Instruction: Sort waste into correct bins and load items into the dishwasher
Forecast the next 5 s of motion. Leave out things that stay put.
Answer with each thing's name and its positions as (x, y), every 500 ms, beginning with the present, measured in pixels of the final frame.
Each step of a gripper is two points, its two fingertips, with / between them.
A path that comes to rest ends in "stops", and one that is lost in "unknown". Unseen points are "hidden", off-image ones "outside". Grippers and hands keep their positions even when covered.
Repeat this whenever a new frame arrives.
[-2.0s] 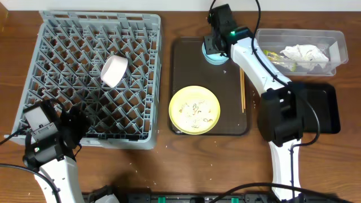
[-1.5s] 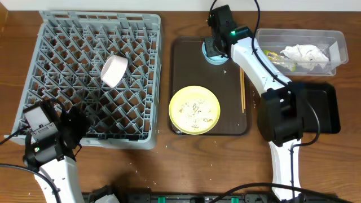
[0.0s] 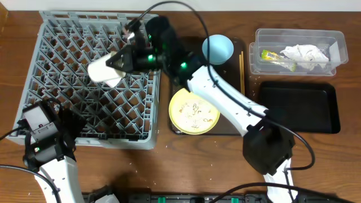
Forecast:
white cup: (105, 68) (83, 93) (80, 101) (81, 102) (81, 103) (83, 104) (89, 105) (104, 111) (107, 112) stops
left gripper: (71, 117)/(78, 124) (61, 123)/(69, 129) (56, 125)/(65, 131) stops
right gripper: (106, 63)/(110, 70) (84, 86)/(88, 94) (81, 95)/(86, 102) (82, 96)/(86, 103) (84, 98)/(88, 104) (88, 100)/(92, 105) (97, 99)/(101, 103) (121, 85)/(128, 89) (160, 60)/(170, 64) (203, 33)/(217, 36) (205, 51)/(219, 52)

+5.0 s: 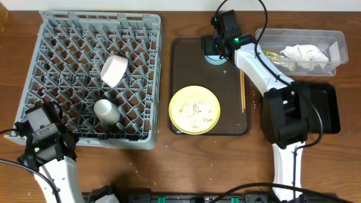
light blue bowl: (218, 50) hidden (212, 54) (154, 39) (111, 52) (112, 45) (125, 41) (133, 40) (141, 47) (145, 49) (146, 50)
right gripper: (205, 51)/(219, 52) (200, 59)/(213, 58) (198, 55)/(202, 56) (146, 36)/(150, 38) (108, 46)/(111, 50) (111, 37)/(113, 40) (127, 31)/(129, 35) (137, 30)/(140, 35) (150, 24)/(155, 30) (180, 19)/(185, 26) (221, 54)/(230, 57)

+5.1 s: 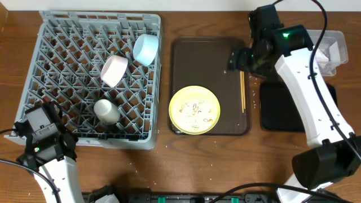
wooden chopstick: (241, 83) (241, 83) (241, 83) (241, 83) (241, 83) (243, 85) (241, 85) (237, 83) (236, 84) (233, 85) (227, 86)
right gripper: (230, 63)/(239, 65) (235, 66)/(245, 68) (235, 72)/(247, 73) (232, 76)/(246, 77) (231, 78)/(245, 78) (232, 82)/(244, 81) (226, 77)/(235, 76) (224, 68)/(234, 67) (227, 77)/(238, 76) (227, 82)/(235, 81) (225, 84)/(229, 84)

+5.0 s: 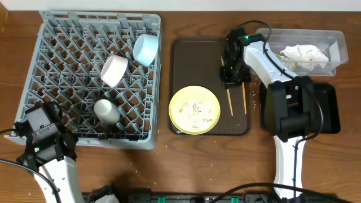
wooden chopstick: (227, 86) (225, 88) (220, 90) (215, 92) (214, 93) (213, 86) (216, 80) (205, 74) (183, 66) (157, 86) (145, 102)
right gripper: (225, 84)/(229, 83) (223, 86)/(227, 86) (218, 88)/(222, 87) (213, 89)/(217, 89) (211, 90)/(215, 89) (211, 83)/(215, 83) (214, 77)/(218, 77) (203, 72)/(207, 72) (182, 65)/(185, 65) (156, 83)/(159, 84) (143, 98)/(147, 99)

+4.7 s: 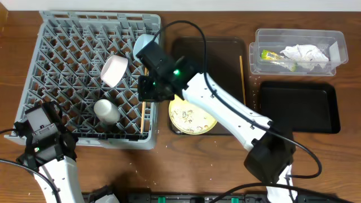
right gripper: (143, 96)/(146, 96) (143, 100)/(148, 100) (157, 71)/(164, 73) (211, 46)/(220, 48) (231, 52)/(239, 54) (241, 63)/(250, 65) (241, 73)/(250, 74) (241, 78)/(249, 79) (240, 78)/(248, 79) (238, 80)/(246, 80) (237, 82)/(245, 82)

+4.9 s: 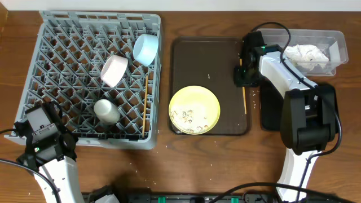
wooden chopstick: (243, 85) (240, 86) (232, 79) (209, 61) (168, 82) (141, 99) (144, 106) stops
right gripper: (237, 82)/(245, 82) (236, 84)/(242, 84) (229, 78)/(234, 78) (208, 62)/(212, 63) (166, 80)/(170, 81) (137, 93)/(143, 94) (143, 79)/(150, 82) (191, 40)/(198, 45) (263, 39)/(270, 45) (288, 50)/(296, 55) (293, 52)/(301, 57)

